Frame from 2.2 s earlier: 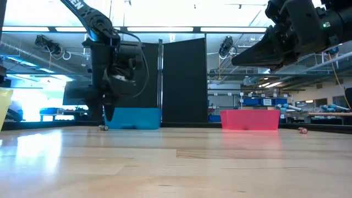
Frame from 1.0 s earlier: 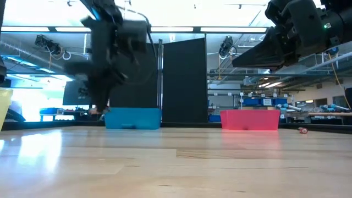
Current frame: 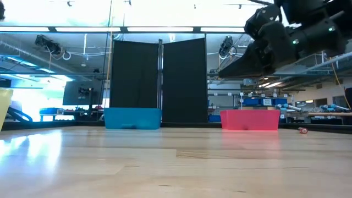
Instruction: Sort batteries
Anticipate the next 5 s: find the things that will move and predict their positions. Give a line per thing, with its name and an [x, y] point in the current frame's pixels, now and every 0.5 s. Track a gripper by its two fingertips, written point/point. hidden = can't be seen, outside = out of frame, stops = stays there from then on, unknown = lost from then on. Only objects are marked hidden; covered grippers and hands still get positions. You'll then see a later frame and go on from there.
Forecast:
red battery: [303, 130] [303, 130] [303, 130] [303, 130] [303, 130] [303, 130] [303, 130] [303, 130] [290, 122] [269, 108] [247, 95]
yellow plastic bin: [4, 108] [4, 108] [4, 108] [4, 108] [5, 111] [13, 114] stops
robot's left gripper: outside outside outside outside outside [139, 90]/[138, 90] [192, 51]/[192, 51] [191, 46]/[191, 46] [186, 49]/[186, 49] [179, 43]/[179, 43] [163, 27]/[163, 27]
robot's right gripper: [220, 76]/[220, 76] [214, 75]/[214, 75] [213, 76]/[213, 76] [215, 78]/[215, 79] [222, 76]/[221, 77] [274, 81]/[274, 82] [289, 105]/[293, 105] [300, 121]/[310, 121] [297, 134]/[308, 133] [290, 129]/[294, 129] [244, 92]/[247, 92]

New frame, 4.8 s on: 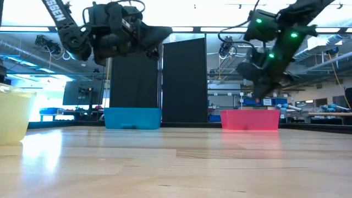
red battery: [257, 100] [245, 100] hidden hidden [245, 128] stops
robot's left gripper: [172, 30]/[172, 30] [150, 26]/[150, 26] [149, 29]/[149, 29] [150, 31]/[150, 30] [151, 40]/[151, 40] [151, 47]/[151, 47] [151, 52]/[151, 52] [151, 55]/[151, 55] [151, 38]/[151, 38] [150, 31]/[150, 30] [152, 27]/[149, 23]
robot's right gripper: [255, 102]/[258, 102] [242, 99]/[245, 99] [253, 124]/[255, 124] [249, 115]/[257, 115] [252, 93]/[252, 93] [325, 88]/[324, 90] outside outside [294, 131]/[291, 130] [181, 70]/[182, 71] [172, 36]/[172, 37]

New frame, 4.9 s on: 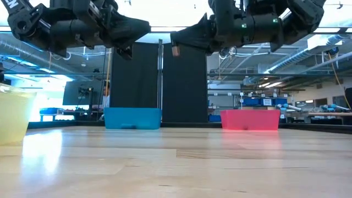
black and copper battery: [175, 44] [174, 40] [174, 40] [173, 25] [173, 23] [174, 19] [166, 13] [152, 7] hidden hidden hidden
yellow plastic bin: [14, 114] [14, 114] [14, 114] [14, 114] [14, 114] [14, 114] [14, 114] [14, 114] [14, 114] [14, 114] [21, 114]
robot's left gripper: [151, 28]/[149, 25] [152, 28]/[150, 22] [154, 35]/[153, 31] [164, 36]/[162, 30] [176, 36]/[174, 25] [182, 22]/[180, 14] [181, 23]/[181, 20] [161, 18]/[159, 15] [80, 21]/[76, 17] outside outside
robot's right gripper: [172, 38]/[173, 40] [172, 33]/[172, 35] [172, 33]/[172, 35] [172, 19]/[172, 22] [172, 16]/[172, 18] [172, 12]/[172, 14] [172, 12]/[173, 16] [176, 6]/[179, 13] [178, 27]/[178, 28] [178, 19]/[178, 20] [180, 17]/[180, 17]

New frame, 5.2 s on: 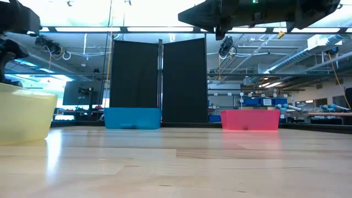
robot's left gripper: [2, 101]/outside [4, 123]/outside outside [10, 126]/[5, 127] [10, 132]/[5, 133] [4, 137]/outside [17, 116]/[6, 116] [68, 51]/[67, 51] [129, 14]/[129, 14] [146, 22]/[146, 22] [125, 34]/[125, 34]
robot's right gripper: [180, 18]/[180, 18] [180, 21]/[180, 22] [180, 23]/[180, 23] [180, 23]/[180, 23] [180, 23]/[180, 23] [180, 23]/[180, 23] [180, 24]/[180, 25] [180, 27]/[180, 27] [183, 37]/[183, 37] [204, 42]/[204, 42] [234, 39]/[234, 39]

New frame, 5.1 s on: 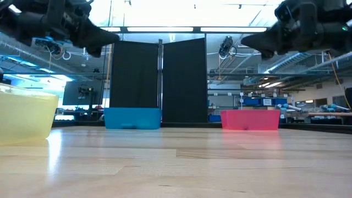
robot's left gripper: [120, 37]/[120, 37] [102, 54]/[102, 54] [96, 55]/[96, 55] [98, 60]/[98, 60] [99, 62]/[99, 62] [99, 63]/[99, 63] [99, 73]/[99, 73] [101, 70]/[101, 69] stops
robot's right gripper: [239, 40]/[239, 40] [255, 53]/[255, 53] [263, 67]/[263, 67] [268, 69]/[268, 69] [267, 70]/[267, 70] stops

